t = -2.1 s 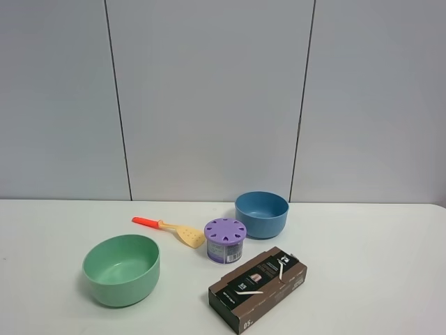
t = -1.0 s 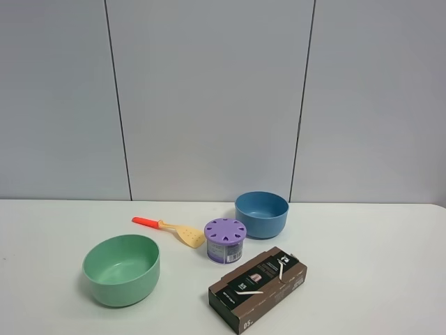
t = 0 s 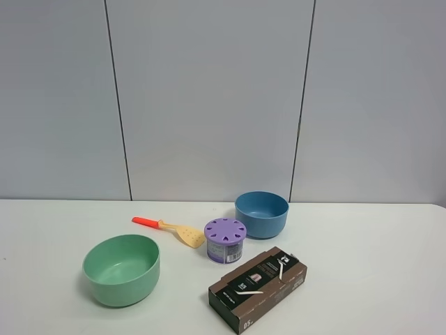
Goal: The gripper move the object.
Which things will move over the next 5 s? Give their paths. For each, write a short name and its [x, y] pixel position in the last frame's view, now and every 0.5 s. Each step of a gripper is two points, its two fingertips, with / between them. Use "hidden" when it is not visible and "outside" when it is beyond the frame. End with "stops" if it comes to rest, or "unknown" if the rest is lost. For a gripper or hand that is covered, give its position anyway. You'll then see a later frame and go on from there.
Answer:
black robot gripper: outside outside outside outside outside [140, 146]/[190, 124] [149, 187]/[186, 160] [155, 206]/[186, 180] [154, 224]/[182, 198] [156, 233]/[183, 208] [163, 242]/[186, 217]

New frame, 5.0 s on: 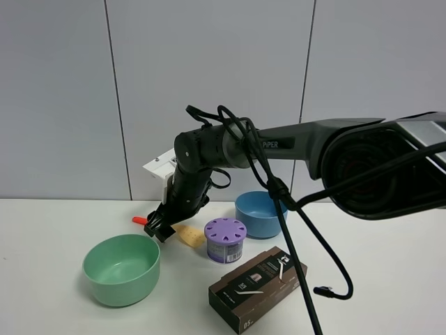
yellow toy spatula with red handle: [171, 230] [171, 230] [171, 230] [175, 230] [171, 225] [161, 179] [188, 105] [263, 68] [305, 98] [356, 170] [356, 206]
black robot gripper: [163, 242]/[187, 216] [166, 239]/[180, 222] [167, 237]/[176, 225] [171, 233]/[174, 228] [167, 228]/[171, 224] [155, 182]/[160, 178] [176, 106]/[183, 102] [251, 71]/[257, 66] [290, 100]/[298, 96] [340, 171]/[348, 166] [343, 205]/[351, 202]

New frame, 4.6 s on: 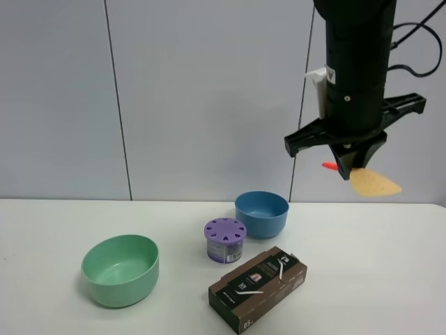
yellow toy spatula with red handle: [362, 179] [355, 209] [347, 240] [348, 230] [331, 237] [330, 243] stops
black robot gripper: [346, 179]/[354, 174] [342, 209]/[351, 205] [339, 238]/[347, 236] [341, 227]/[350, 226] [325, 233]/[333, 232] [316, 229]/[345, 228] [339, 154]/[388, 148] outside outside outside outside

